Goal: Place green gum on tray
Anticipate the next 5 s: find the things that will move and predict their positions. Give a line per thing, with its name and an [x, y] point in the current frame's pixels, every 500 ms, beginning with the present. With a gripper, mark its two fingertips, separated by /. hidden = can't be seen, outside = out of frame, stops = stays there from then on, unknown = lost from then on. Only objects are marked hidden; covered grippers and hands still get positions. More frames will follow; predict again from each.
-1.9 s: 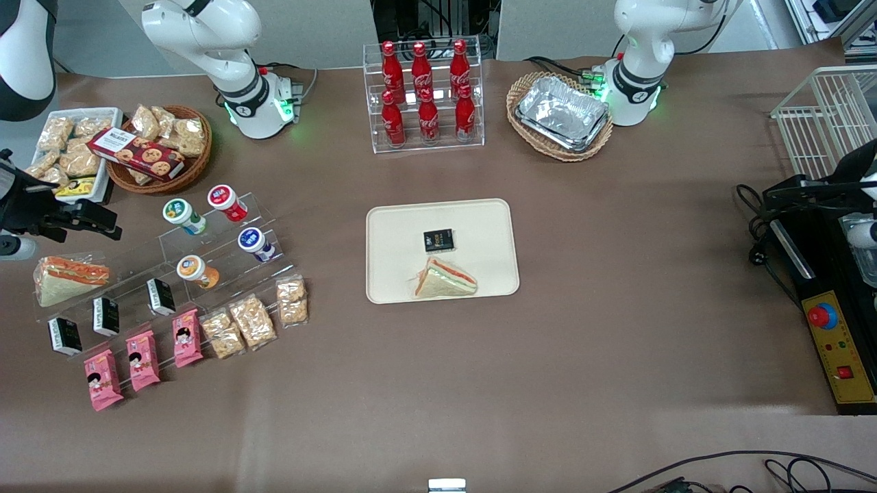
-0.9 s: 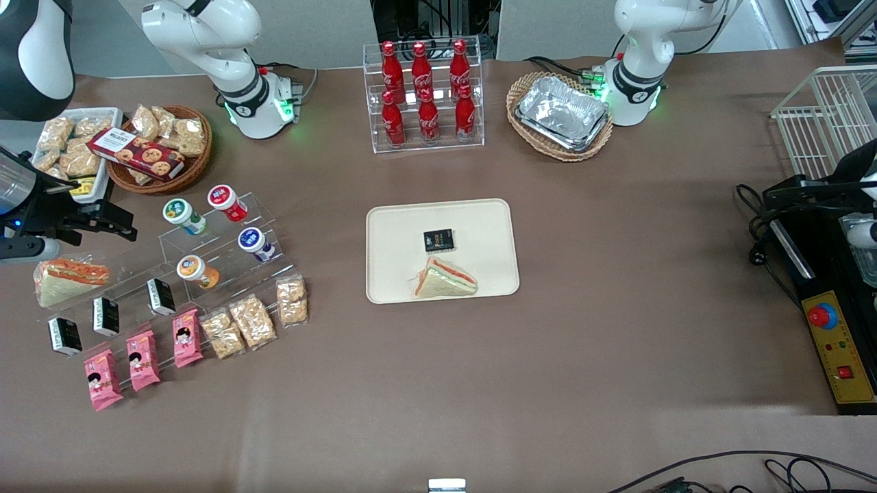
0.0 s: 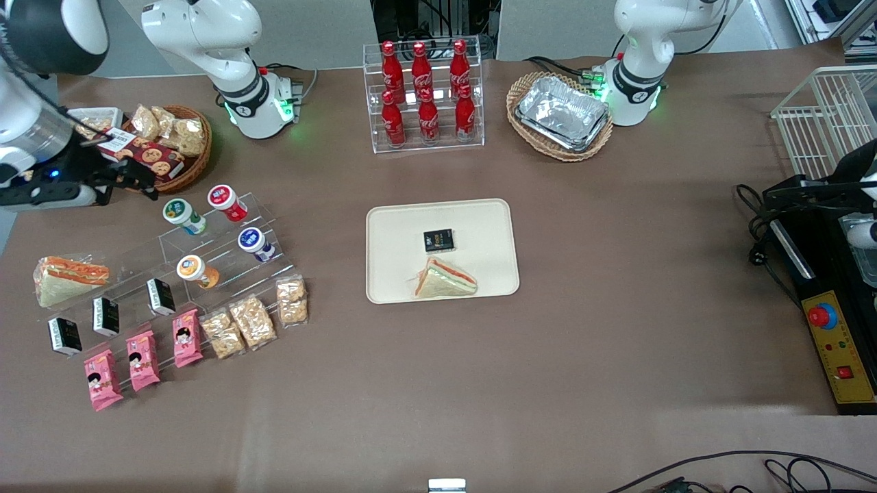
green-lidded gum bottle: [182, 215] [182, 215] [182, 215] [182, 215] [182, 215] [182, 215] [182, 215] [182, 215] [177, 214] [171, 209] [164, 170]
gripper: [108, 202]/[155, 197] [131, 192]/[174, 186] [132, 196]/[175, 190] [151, 206]/[190, 201] [161, 214]/[199, 210] [163, 217]/[200, 213] [166, 217]/[199, 214] [170, 218]/[197, 215] [172, 218]/[195, 216] [156, 211]/[180, 209] [111, 175]/[140, 172]

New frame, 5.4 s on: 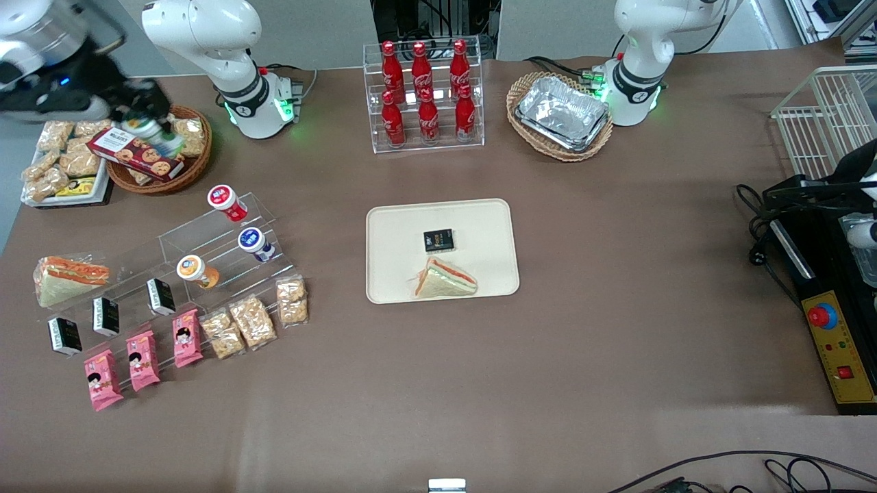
green-lidded gum bottle: [158, 136] [271, 129] [352, 155] [383, 183] [385, 203] [388, 212] stops
gripper: [140, 129]/[171, 128] [251, 116]/[281, 118] [342, 149]/[369, 152] [371, 178]/[393, 181] [374, 198]/[395, 201] [379, 206]/[400, 208] [380, 213]/[401, 215] [378, 216]/[400, 218] [367, 223]/[401, 228] [342, 232]/[379, 237] [268, 235]/[312, 240]

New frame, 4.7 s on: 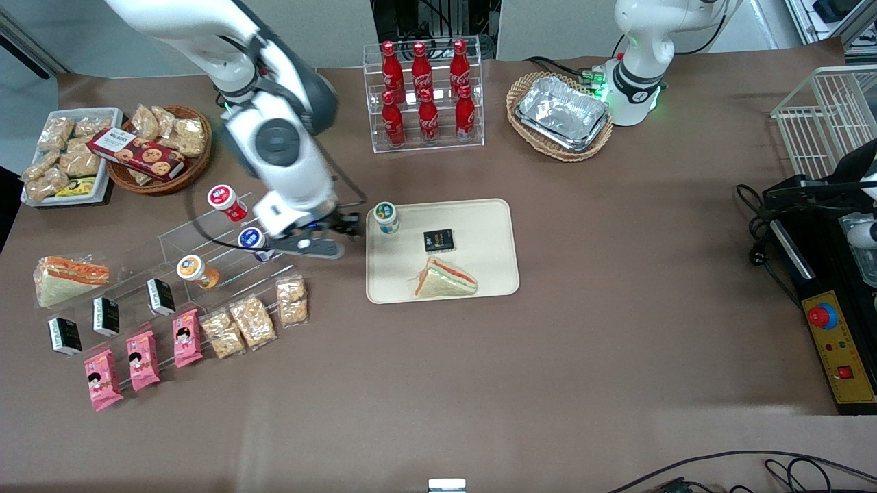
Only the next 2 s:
gripper: [309, 234]/[350, 239] [250, 238]/[296, 244] [184, 244]/[233, 246] [95, 248]/[144, 245] [69, 236]/[117, 230]

